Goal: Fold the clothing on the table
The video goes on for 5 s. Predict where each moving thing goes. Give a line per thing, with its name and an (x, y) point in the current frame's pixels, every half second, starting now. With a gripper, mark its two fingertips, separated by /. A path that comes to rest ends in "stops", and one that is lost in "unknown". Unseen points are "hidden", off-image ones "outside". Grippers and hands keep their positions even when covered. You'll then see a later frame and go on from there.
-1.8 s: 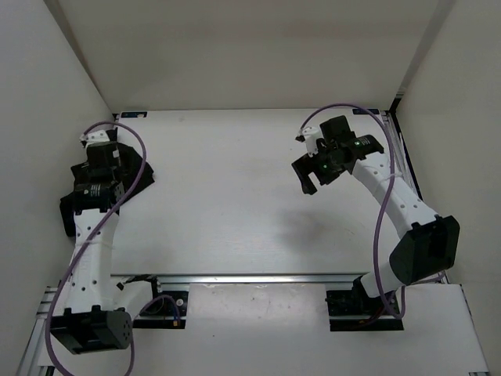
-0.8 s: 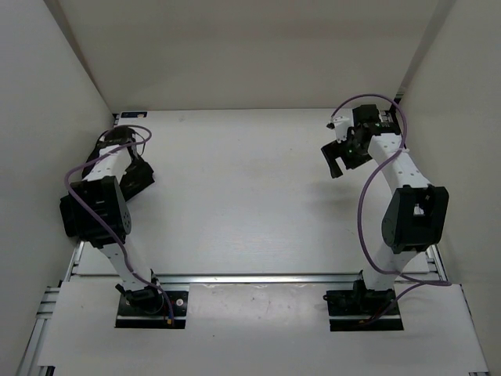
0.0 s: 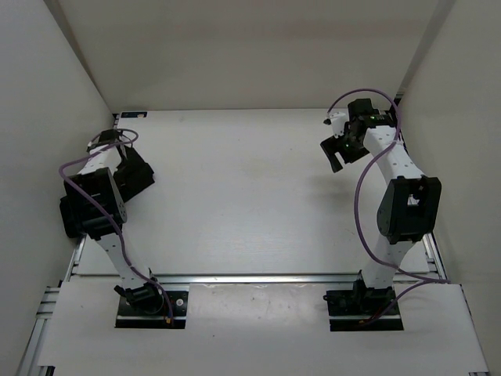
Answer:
black pleated skirt: (104, 184) (160, 171) (249, 177) (251, 178) (252, 178) (254, 178) (259, 186) stops
robot's left gripper: (103, 198)/(103, 198) (205, 167)/(205, 167) (209, 172)/(232, 172) (189, 206)/(211, 203) (185, 210)/(208, 207) (208, 204)/(208, 204) (227, 226)/(227, 226) (226, 224)/(226, 224) (208, 227)/(218, 221) (198, 238)/(216, 229) (206, 228)/(225, 220)
robot's right gripper: (335, 171)/(354, 160) (334, 181)/(353, 173) (333, 203)/(354, 196) (315, 192)/(333, 194) (319, 198)/(336, 201) (325, 199)/(342, 203) (313, 212)/(327, 218) (305, 220)/(318, 226) (312, 223)/(312, 223) stops

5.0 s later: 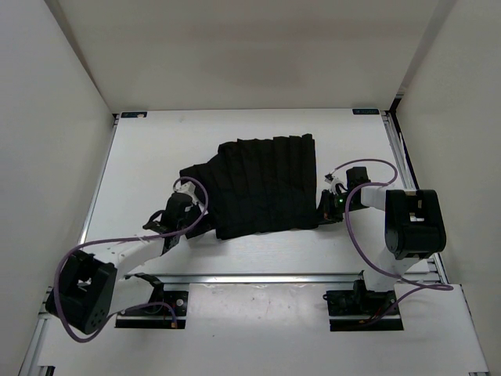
black pleated skirt: (258, 186) (258, 187) (255, 187) (250, 186) (236, 198) (235, 199) (234, 201) (237, 204) (243, 170) (249, 179) (252, 200)
robot's left gripper: (206, 228)/(225, 220) (225, 227)/(225, 227) (219, 219)/(219, 219) (211, 221)/(211, 221) (195, 225)/(195, 225) (198, 229)/(198, 229) (198, 236)/(198, 236) (194, 248)/(194, 248) (210, 168)/(210, 168) (231, 160)/(231, 160) (207, 231)/(207, 231)
robot's right gripper: (310, 223)/(310, 223) (310, 223)/(310, 223) (314, 218)/(314, 218) (309, 203)/(310, 203) (309, 224)/(323, 227) (292, 228)/(304, 226) (287, 230)/(291, 230) (296, 226)/(296, 226) (307, 146)/(307, 146) (332, 144)/(332, 144) (315, 224)/(315, 224)

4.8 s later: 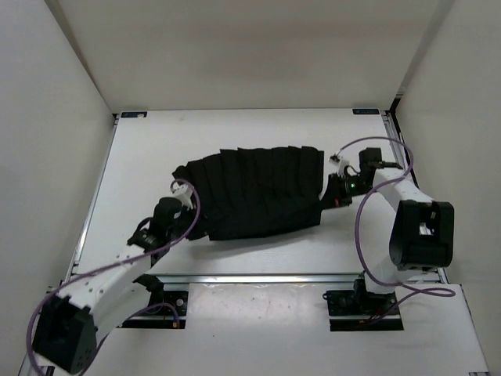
black pleated skirt: (252, 193) (252, 208) (254, 208) (254, 195) (252, 184) stops
robot's left gripper: (215, 226)/(215, 226) (207, 243)/(207, 243) (208, 236)/(208, 236) (211, 236)/(211, 236) (189, 164)/(193, 145) (195, 173)/(215, 164) (186, 178)/(209, 174) (190, 168)/(212, 165) (195, 167)/(215, 164) (204, 170)/(216, 168) (211, 168)/(211, 168)
robot's right gripper: (318, 208)/(318, 208) (315, 228)/(315, 228) (318, 224)/(318, 224) (319, 220)/(319, 220) (335, 146)/(347, 154) (333, 150)/(348, 150) (305, 141)/(317, 138) (280, 156)/(291, 151) (280, 157)/(289, 153) (282, 157)/(287, 155) (287, 155)/(287, 155)

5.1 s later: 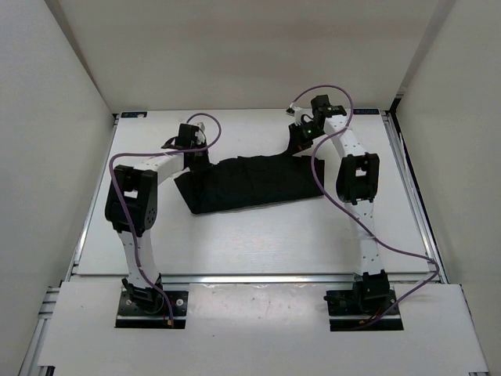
black pleated skirt: (251, 182) (258, 178) (263, 177) (264, 183) (264, 184) (263, 185) (263, 186) (265, 186) (269, 186) stops
robot's left gripper: (210, 168)/(210, 168) (215, 161)/(215, 161) (218, 170)/(218, 170) (218, 170)/(219, 170) (201, 160)/(222, 154) (253, 188)/(253, 188) (247, 188)/(247, 188) (246, 189)/(246, 189) (231, 194)/(231, 194) (226, 185)/(226, 185) (246, 178)/(246, 178)
robot's right gripper: (287, 155)/(287, 155) (307, 147)/(307, 147) (308, 152)/(308, 152) (307, 154)/(307, 154) (319, 135)/(322, 135) (300, 187)/(300, 187) (304, 166)/(304, 166) (283, 186)/(283, 186) (298, 191)/(298, 191) (307, 190)/(307, 190) (298, 185)/(298, 185)

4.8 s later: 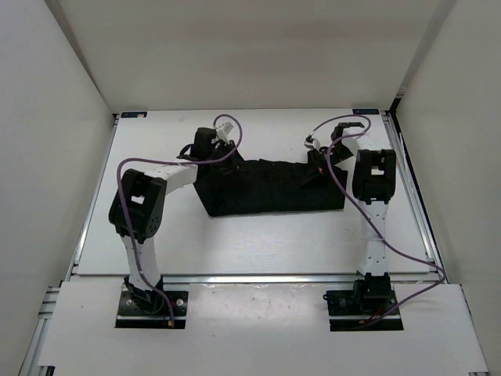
black pleated skirt: (269, 186) (269, 187) (268, 187) (268, 187) (269, 187) (271, 186) (272, 186) (271, 185) (269, 184) (273, 182) (284, 177)
robot's left gripper: (250, 168)/(250, 168) (232, 186)/(232, 186) (232, 157)/(244, 157) (247, 164)/(266, 171) (254, 171)/(274, 178) (255, 186)/(274, 191) (276, 168)/(294, 172) (297, 174)/(313, 177) (296, 175)/(311, 177) (296, 172)/(311, 174) (246, 177)/(263, 178)
robot's right gripper: (301, 185)/(301, 185) (303, 187)/(303, 187) (314, 177)/(315, 178) (324, 206)/(337, 220) (321, 200)/(331, 218) (322, 189)/(332, 206) (340, 193)/(352, 211) (331, 182)/(342, 198) (321, 186)/(326, 192) (326, 179)/(326, 179) (336, 172)/(336, 172)

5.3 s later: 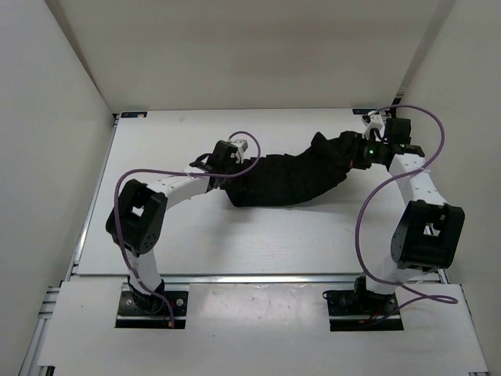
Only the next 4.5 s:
black pleated skirt: (290, 174) (276, 174) (266, 177) (261, 180) (261, 177) (261, 179) (261, 179) (261, 179) (259, 177) (258, 174)
robot's left gripper: (238, 186)/(255, 188) (220, 192)/(237, 191) (232, 193)/(248, 192) (237, 196)/(251, 195) (189, 214)/(204, 208) (224, 205)/(242, 198) (235, 194)/(249, 182) (226, 188)/(236, 173) (239, 181)/(248, 166) (244, 172)/(244, 172)
robot's right gripper: (336, 163)/(336, 163) (308, 158)/(308, 158) (275, 168)/(275, 168) (245, 185)/(258, 172) (254, 165)/(264, 158) (290, 165)/(290, 165) (308, 157)/(308, 157) (309, 157)/(309, 157) (313, 157)/(313, 157) (317, 157)/(317, 157)

